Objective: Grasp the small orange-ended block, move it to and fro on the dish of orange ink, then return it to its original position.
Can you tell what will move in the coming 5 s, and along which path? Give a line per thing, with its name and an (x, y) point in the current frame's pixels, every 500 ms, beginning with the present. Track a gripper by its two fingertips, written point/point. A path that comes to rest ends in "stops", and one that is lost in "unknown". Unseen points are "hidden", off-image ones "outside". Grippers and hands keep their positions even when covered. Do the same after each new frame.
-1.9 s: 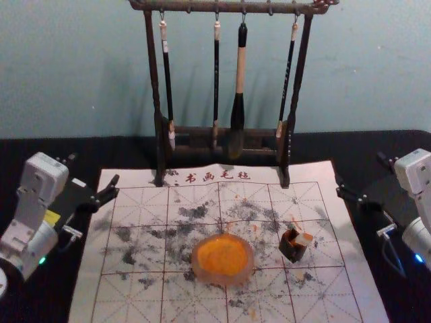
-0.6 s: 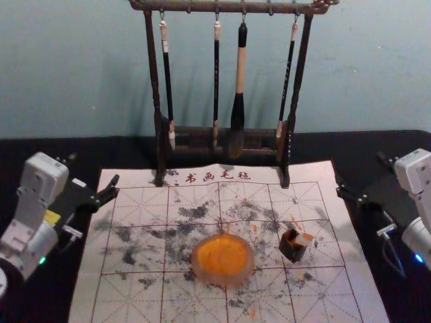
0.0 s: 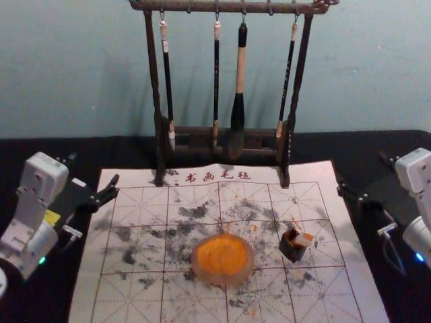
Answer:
robot's right gripper: (340, 174)/(380, 153) (343, 175)/(382, 152) (337, 213)/(370, 180) (323, 257)/(347, 217) (312, 259)/(334, 220) (304, 254)/(324, 217) (300, 253)/(320, 217) (298, 251)/(318, 215) (297, 250)/(318, 214) (298, 250)/(318, 214) (300, 242)/(313, 220)

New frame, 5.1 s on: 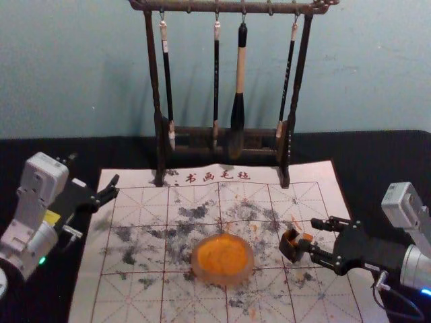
small orange-ended block: (299, 244) (300, 241) (300, 241) (300, 240) (302, 234) (305, 223) (300, 215) (283, 221) (267, 235) (253, 245) (244, 250)
robot's right gripper: (302, 241)/(312, 222) (308, 234)/(311, 229) (308, 234)/(311, 229) (307, 235)/(310, 230) (308, 229)/(311, 224) (315, 218)/(318, 213) (309, 207)/(312, 202) (287, 216)/(289, 210) (270, 232)/(271, 226) (255, 239)/(256, 233) (246, 242)/(246, 237)

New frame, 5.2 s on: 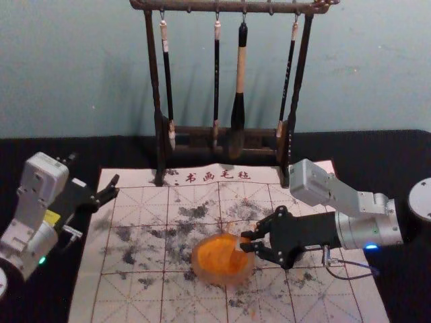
small orange-ended block: (240, 252) (231, 252) (225, 248) (232, 242) (238, 249) (236, 259) (230, 253) (230, 242) (236, 239) (234, 247) (231, 255)
robot's right gripper: (242, 243)/(242, 237) (234, 245)/(234, 239) (227, 241)/(228, 235) (233, 231)/(234, 226) (243, 240)/(244, 234) (239, 254)/(239, 248) (230, 249)/(230, 243) (230, 233)/(231, 227) (241, 233)/(242, 227) (245, 244)/(245, 238) (237, 253)/(237, 248)

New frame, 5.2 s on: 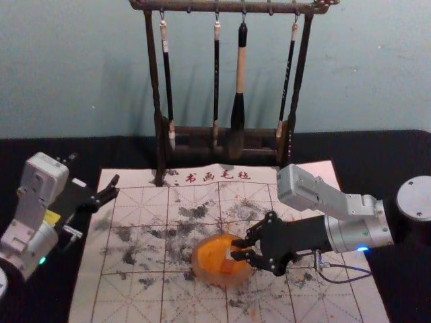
small orange-ended block: (230, 258) (225, 250) (229, 243) (237, 246) (237, 259) (228, 257) (231, 246) (238, 245) (239, 255) (237, 255) (257, 240)
robot's right gripper: (233, 251)/(233, 245) (225, 244)/(225, 238) (230, 232)/(230, 227) (241, 239)/(241, 234) (239, 254)/(239, 248) (228, 250)/(228, 245) (231, 239)/(231, 234) (242, 238)/(243, 232) (243, 249)/(243, 243) (241, 248)/(241, 242) (248, 235)/(249, 229)

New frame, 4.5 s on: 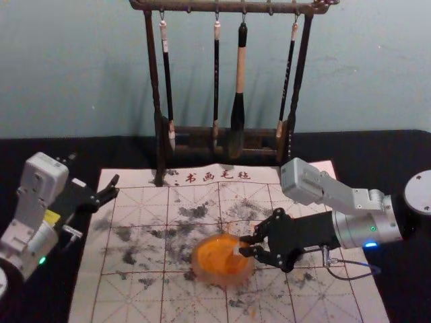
small orange-ended block: (237, 255) (257, 240) (277, 225) (297, 224) (309, 230) (308, 232) (305, 237) (301, 241) stops
robot's right gripper: (241, 248)/(241, 242) (248, 235)/(249, 229) (282, 213)/(283, 207) (310, 216)/(311, 210) (318, 225)/(319, 219) (316, 225)/(317, 220) (310, 232)/(312, 227) (306, 235)/(308, 230) (305, 238)/(306, 232) (305, 237)/(307, 232) (304, 240)/(306, 228)

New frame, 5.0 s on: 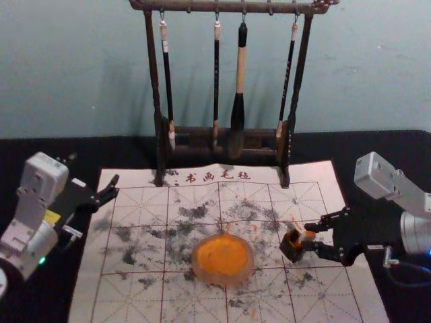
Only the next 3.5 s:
robot's right gripper: (304, 240)/(306, 228) (301, 251)/(307, 219) (300, 251)/(309, 210) (317, 189)/(342, 153) (345, 208)/(377, 179) (350, 207)/(384, 180) stops

